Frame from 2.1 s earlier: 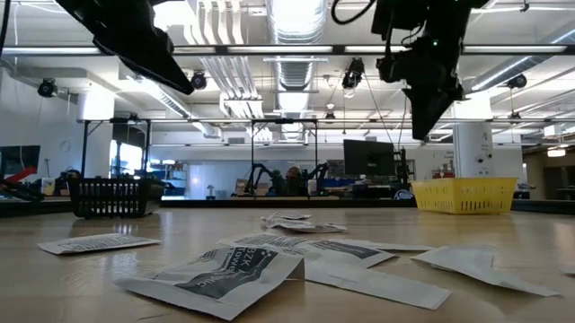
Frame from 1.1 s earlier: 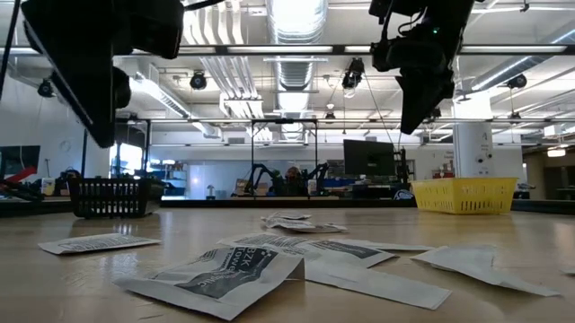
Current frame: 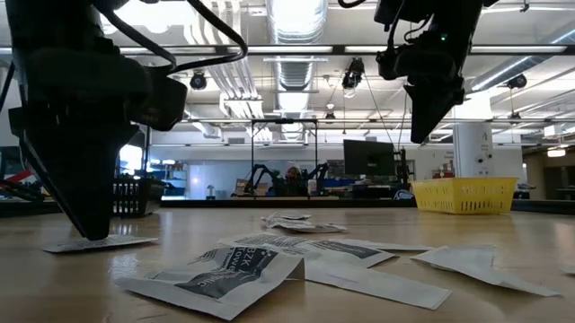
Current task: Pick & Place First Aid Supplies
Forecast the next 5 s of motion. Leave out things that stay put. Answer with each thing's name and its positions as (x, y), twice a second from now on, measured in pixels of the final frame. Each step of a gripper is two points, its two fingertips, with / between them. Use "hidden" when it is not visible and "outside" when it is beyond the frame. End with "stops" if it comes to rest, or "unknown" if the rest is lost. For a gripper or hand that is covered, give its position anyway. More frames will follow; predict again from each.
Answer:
white towelette packet: (99, 243) (96, 239) (93, 234) (155, 188) (215, 148) (269, 109) (293, 69) (308, 47) (311, 51) (314, 57) (317, 63)
robot's left gripper: (92, 244)/(101, 245) (84, 253)/(87, 255) (93, 240)/(93, 240) (165, 185)/(165, 185) (220, 145)/(220, 145) (271, 105)/(271, 105) (290, 63)/(290, 63) (303, 47)/(303, 47) (305, 54)/(305, 54) (309, 48)/(309, 48) (308, 56)/(308, 56)
robot's right gripper: (415, 142)/(417, 143) (414, 142)/(416, 143) (414, 141)/(415, 141) (402, 113)/(402, 116) (400, 72)/(398, 76) (399, 63)/(396, 69) (364, 60)/(363, 65) (336, 42)/(336, 55) (318, 40)/(324, 57) (319, 54)/(321, 58) (321, 60)/(321, 60)

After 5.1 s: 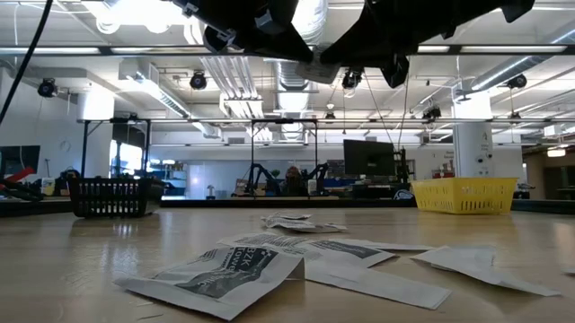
white towelette packet: (318, 65) (330, 78) (377, 93) (408, 115) (433, 138) (448, 151) (463, 164) hidden hidden hidden hidden
robot's left gripper: (307, 57)/(307, 57) (299, 67)/(299, 67) (292, 80)/(292, 80) (293, 87)/(293, 87) (293, 89)/(293, 89) (293, 89)/(293, 89) (290, 97)/(290, 97) (293, 99)/(293, 99) (288, 101)/(297, 99) (272, 103)/(269, 85) (239, 96)/(234, 81)
robot's right gripper: (323, 62)/(323, 62) (329, 74)/(329, 74) (379, 101)/(379, 101) (408, 104)/(408, 104) (433, 140)/(433, 140) (446, 154)/(447, 154) (460, 158)/(462, 159) (455, 146)/(460, 148) (454, 125)/(458, 129) (434, 92)/(435, 97) (417, 50)/(418, 57)

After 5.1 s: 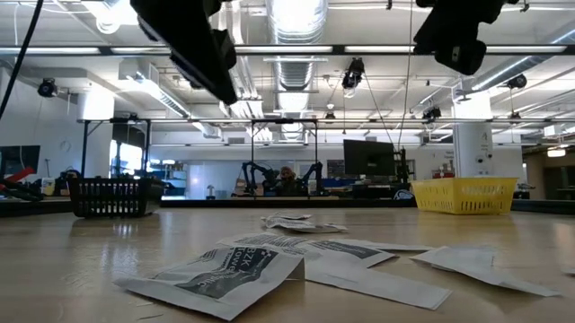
white wrapped bandage strip: (289, 240) (289, 240) (289, 240) (289, 240) (289, 240) (289, 240) (285, 238) (281, 237) (278, 237) (269, 236) (255, 202)
white wrapped bandage strip: (370, 282) (370, 282) (370, 282) (370, 282) (370, 282) (370, 282) (363, 280) (355, 277) (347, 275) (338, 272) (335, 270)
black and white towelette packet: (341, 252) (341, 252) (341, 252) (341, 252) (342, 252) (344, 251) (334, 250) (328, 249) (326, 248) (321, 246) (318, 246)
white packet with fine print: (268, 243) (268, 243) (268, 243) (268, 243) (268, 243) (270, 243) (265, 243) (262, 242) (261, 242) (258, 242) (255, 242)
robot's left gripper: (230, 102)/(223, 88) (238, 127)/(226, 115) (264, 185)/(261, 185) (271, 156)/(263, 154) (263, 206)/(249, 210) (272, 225)/(258, 231) (262, 223)/(248, 227) (271, 214)/(260, 217) (259, 237)/(253, 240) (254, 233)/(253, 233) (243, 187)/(243, 187)
robot's right gripper: (417, 45)/(417, 52) (412, 80)/(412, 86) (416, 87)/(415, 94) (415, 87)/(415, 94) (415, 87)/(415, 94) (416, 87)/(416, 93) stops

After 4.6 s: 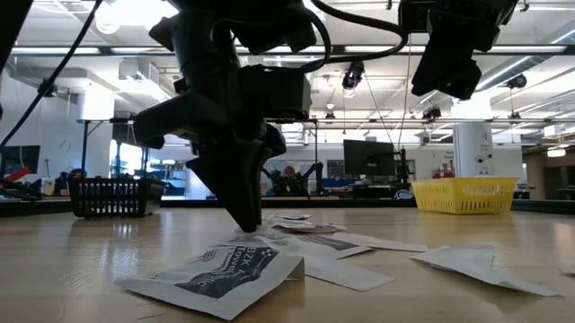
white wrapped bandage strip: (267, 236) (252, 194) (203, 144) (159, 142) (133, 141) hidden hidden hidden hidden hidden hidden
robot's left gripper: (250, 228)/(250, 228) (240, 175)/(240, 175) (194, 127)/(194, 127) (145, 116)/(145, 116) (119, 137)/(119, 137) (114, 152)/(114, 152) (112, 152)/(117, 156) (133, 124)/(139, 126) (171, 85)/(173, 81) (165, 48)/(161, 36) (153, 62)/(149, 53)
robot's right gripper: (416, 87)/(416, 93) (421, 84)/(420, 91) (423, 85)/(422, 92) (418, 90)/(418, 96) (387, 104)/(387, 110) (350, 139)/(350, 143) (314, 135)/(312, 139) (332, 124)/(327, 127) (343, 154)/(336, 155) (348, 178)/(343, 177) (339, 199)/(332, 196)

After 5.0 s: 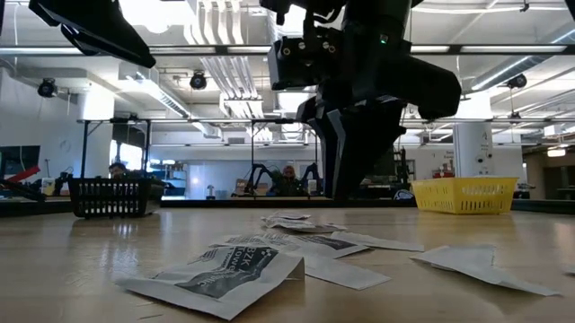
small white printed packet: (316, 228) (316, 228) (319, 228) (321, 225) (328, 201) (341, 141) (367, 116) (410, 135) hidden hidden hidden
robot's left gripper: (153, 62)/(149, 53) (153, 61)/(149, 52) (152, 63)/(148, 54) (151, 66)/(146, 57) (150, 67)/(146, 59) (149, 68)/(145, 61) (148, 73)/(143, 66) (144, 85)/(139, 79) stops
robot's right gripper: (339, 199)/(332, 196) (348, 239)/(339, 233) (345, 242)/(342, 240) (345, 229)/(345, 229) (354, 191)/(354, 191) (361, 128)/(361, 128) (381, 111)/(381, 111) (429, 136)/(429, 136) (465, 164)/(465, 164) (462, 182)/(462, 182) (458, 182)/(458, 182)

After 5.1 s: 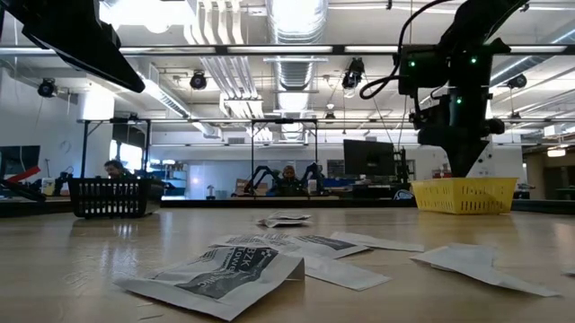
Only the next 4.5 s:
robot's left gripper: (143, 87)/(138, 81) (142, 87)/(138, 81) (148, 80)/(144, 72) (156, 83)/(151, 75) (188, 65)/(183, 52) (205, 71)/(195, 59) (253, 101)/(253, 104) (266, 135)/(261, 140) (269, 162)/(262, 168) (285, 189)/(278, 198)
robot's right gripper: (458, 182)/(458, 182) (452, 176)/(457, 174) (437, 148)/(444, 147) (441, 131)/(446, 132) (413, 94)/(416, 99) (408, 79)/(409, 84) (407, 77)/(408, 83) (411, 88)/(412, 92) (411, 88)/(412, 93) (413, 92)/(414, 96)

